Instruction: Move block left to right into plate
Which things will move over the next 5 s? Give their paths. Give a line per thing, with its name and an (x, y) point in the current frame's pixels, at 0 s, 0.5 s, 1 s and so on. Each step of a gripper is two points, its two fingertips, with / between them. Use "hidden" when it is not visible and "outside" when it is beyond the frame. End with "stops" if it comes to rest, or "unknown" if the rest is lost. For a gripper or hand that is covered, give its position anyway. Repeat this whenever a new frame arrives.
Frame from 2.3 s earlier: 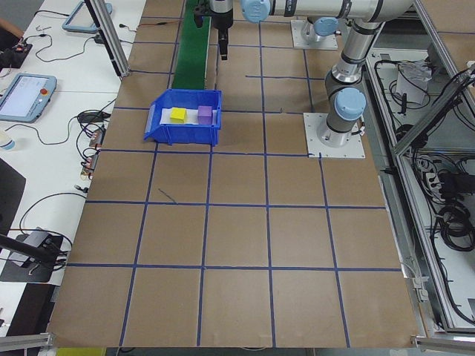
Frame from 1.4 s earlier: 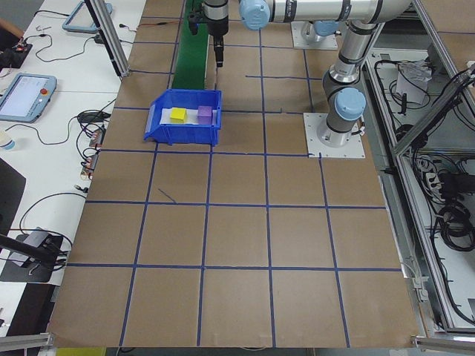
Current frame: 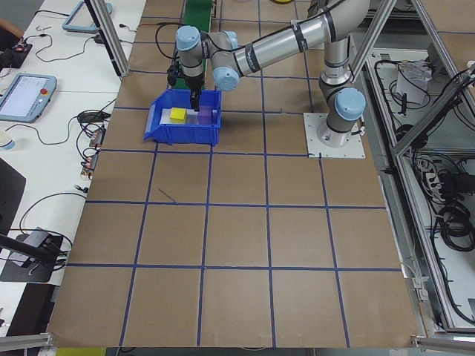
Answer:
robot's left gripper: (197, 111)/(199, 96) (200, 114)/(202, 100) (202, 116)/(204, 102) (204, 118)/(206, 104) (204, 118)/(206, 105) (201, 117)/(203, 103) (190, 112)/(193, 98) (177, 110)/(179, 96) (168, 116)/(171, 102) (166, 118)/(169, 104) (164, 121)/(167, 107)

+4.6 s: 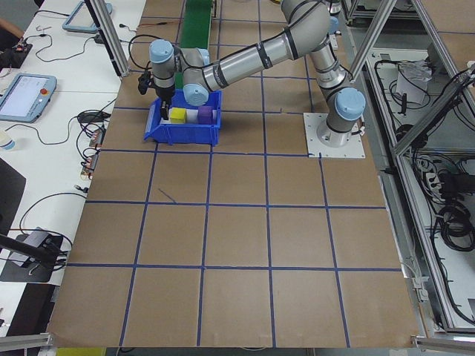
yellow block: (178, 116) (178, 116) (178, 116) (178, 116) (178, 115) (177, 114) (180, 89) (185, 51) (185, 51) (182, 69) (182, 64)
robot's left gripper: (166, 118)/(169, 104) (163, 123)/(166, 109) (163, 124)/(166, 108) (167, 123)/(170, 107) (174, 124)/(176, 110) (177, 123)/(178, 113) (168, 95)/(170, 85) (180, 49)/(182, 39) (181, 59)/(183, 49) (179, 72)/(182, 57) (184, 69)/(186, 53)

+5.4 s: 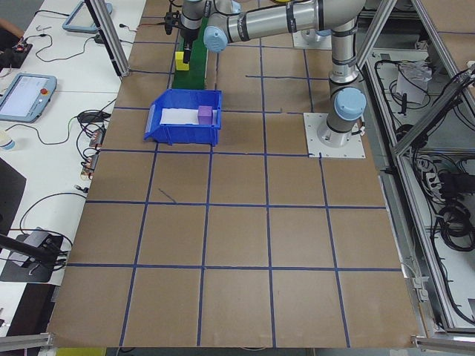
yellow block: (182, 61) hidden hidden hidden (185, 42) (185, 39) (186, 36) hidden hidden hidden hidden
purple block: (205, 115) (205, 115) (205, 115) (205, 115) (205, 115) (205, 115) (205, 115) (200, 103) (194, 89) (187, 75) (186, 71)
robot's left gripper: (185, 63)/(187, 47) (179, 92)/(183, 76) (187, 109)/(191, 93) (193, 116)/(197, 101) (198, 119)/(201, 103) (201, 120)/(205, 105) (204, 120)/(207, 108) (204, 118)/(205, 110) (195, 111)/(197, 103) (186, 81)/(188, 74) (186, 60)/(188, 52)

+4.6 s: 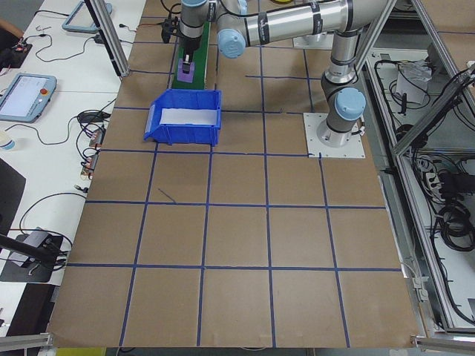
purple block: (186, 70) (187, 71) (188, 71) (189, 72) (190, 71) (191, 66) (191, 62) (192, 57) (192, 53) (193, 49) (193, 45)
robot's left gripper: (186, 71)/(188, 64) (185, 61)/(187, 53) (187, 71)/(189, 59) (188, 76)/(192, 60) (186, 70)/(189, 54) (189, 62)/(192, 47) (205, 54)/(208, 39) (212, 54)/(215, 39) (214, 54)/(216, 39) stops
robot's right gripper: outside outside outside outside outside (189, 1)/outside (189, 4)/(191, 1) (192, 6)/(193, 4) outside outside outside

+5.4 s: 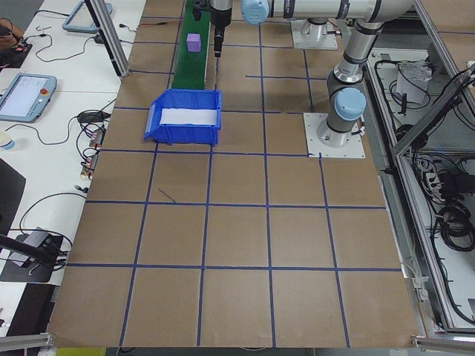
purple block: (194, 42) (194, 38) (195, 34) (195, 30) (196, 26) (196, 22) (197, 19) (197, 15) (197, 12) (197, 10) hidden
robot's right gripper: outside outside outside outside outside outside (198, 3)/outside (196, 6)/(199, 4) (194, 11)/(198, 8) (197, 14)/(199, 11) (203, 6)/(204, 3)

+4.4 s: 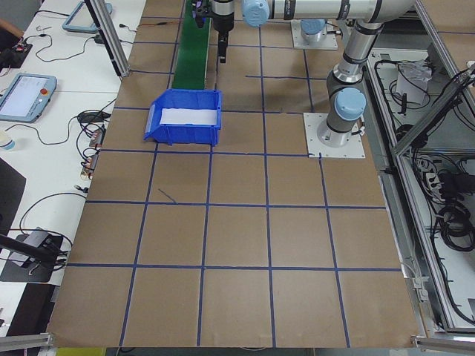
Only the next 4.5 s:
robot's right gripper: (195, 13)/(199, 9) (201, 10)/(203, 7) outside outside outside outside outside outside outside outside

